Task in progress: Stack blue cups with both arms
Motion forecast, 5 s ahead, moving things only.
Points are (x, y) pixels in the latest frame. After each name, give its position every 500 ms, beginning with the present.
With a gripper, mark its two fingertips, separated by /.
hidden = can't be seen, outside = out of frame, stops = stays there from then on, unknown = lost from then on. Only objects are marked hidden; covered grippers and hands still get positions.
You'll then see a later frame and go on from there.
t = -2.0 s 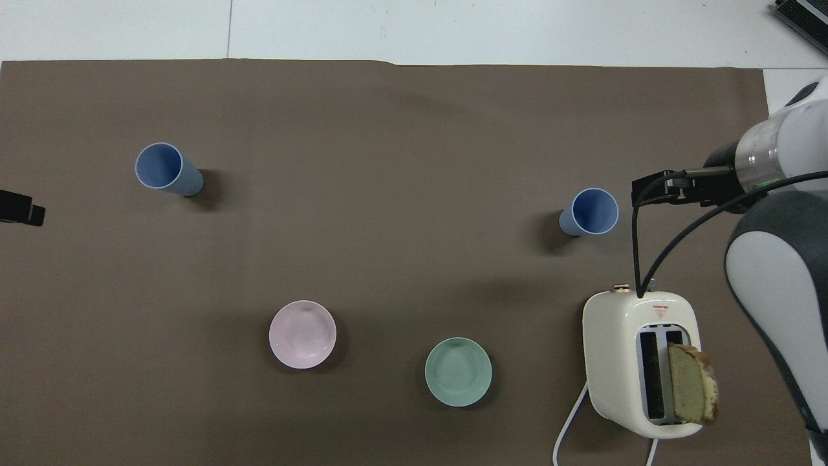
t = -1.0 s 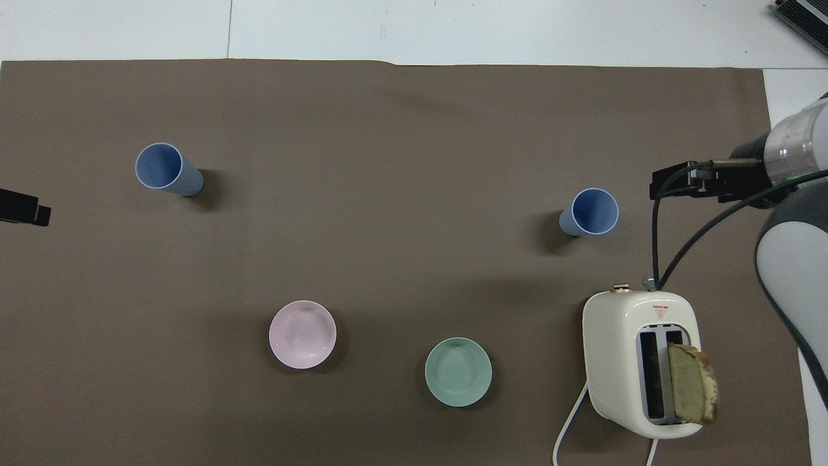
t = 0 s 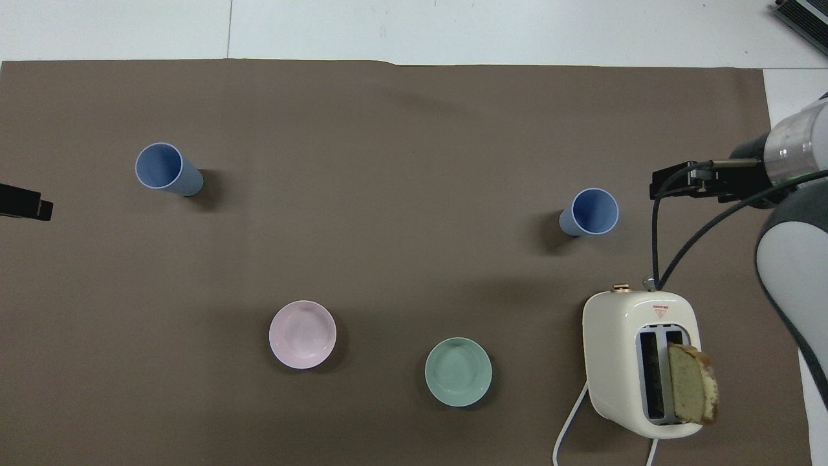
blue cup: (168, 170) (168, 170) (168, 170) (168, 170) (168, 170) (169, 169) (203, 174) (292, 194) (367, 234) (376, 240) (375, 239)
robot's left gripper: (41, 210)/outside (44, 209)/outside (50, 204)/outside (81, 180)/(13, 175) (136, 153)/(79, 149) (156, 159)/(122, 157) (149, 158)/(146, 158) (266, 180)/(264, 180) (354, 233)/(351, 232) (369, 233)/(335, 230) (265, 216)/(207, 214)

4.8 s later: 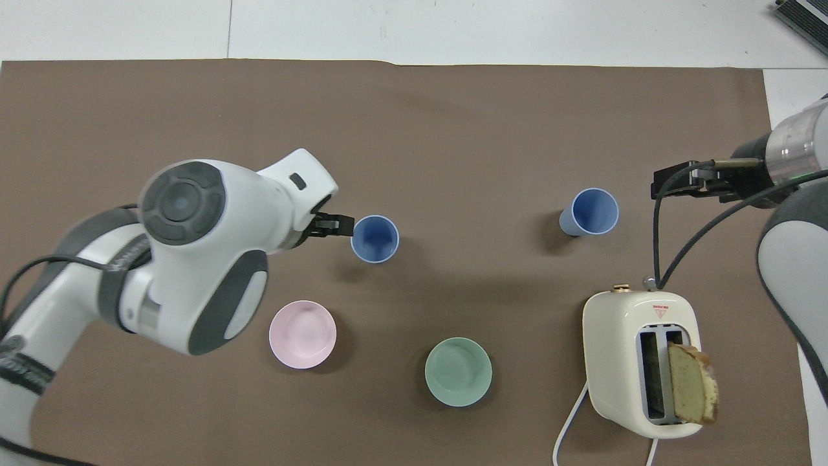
blue cup: (590, 212) (590, 212) (590, 212) (590, 212) (590, 212) (590, 212) (590, 212) (588, 211) (571, 206) (539, 182) (467, 184)
robot's left gripper: (337, 226)/(284, 223) (148, 211)/(86, 206) (7, 214)/outside (2, 222)/outside (0, 224)/outside (0, 224)/outside (6, 225)/outside stops
robot's right gripper: (718, 194)/(657, 191) (718, 194)/(657, 191) (718, 194)/(657, 191) (718, 194)/(656, 191) (675, 190)/(620, 187) (643, 189)/(593, 187) (632, 210)/(585, 208) (612, 208)/(590, 208) (589, 209)/(587, 209) (590, 188)/(588, 188) (488, 186)/(486, 185)

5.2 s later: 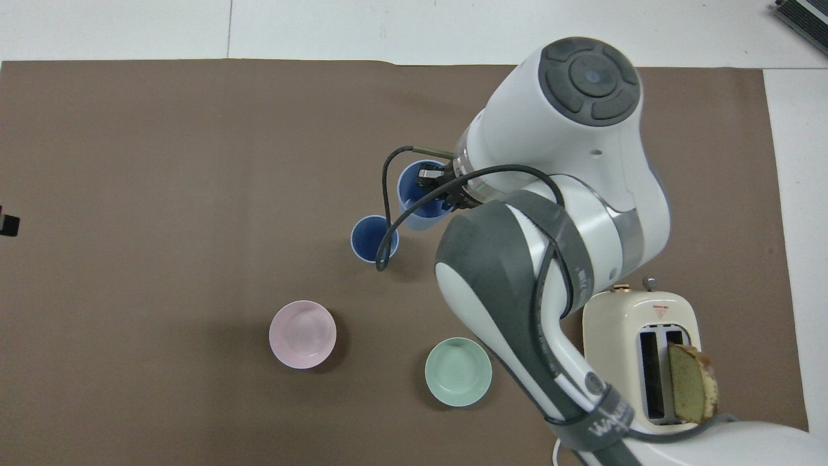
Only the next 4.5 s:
blue cup: (424, 194) (375, 215) (373, 214) (374, 226) (373, 234) stops
robot's left gripper: (7, 226)/outside (7, 226)/outside (7, 226)/outside (7, 226)/outside (7, 226)/outside (7, 226)/outside (7, 226)/outside (12, 225)/outside (32, 224)/outside (44, 224)/outside
robot's right gripper: (453, 201)/(451, 201) (410, 216)/(408, 216) (404, 215)/(402, 215) (404, 225)/(402, 224) (411, 222)/(387, 217) (459, 217)/(405, 210) (627, 185)/(562, 181) (761, 183)/(693, 182) (758, 187)/(692, 186) (756, 188)/(689, 188)

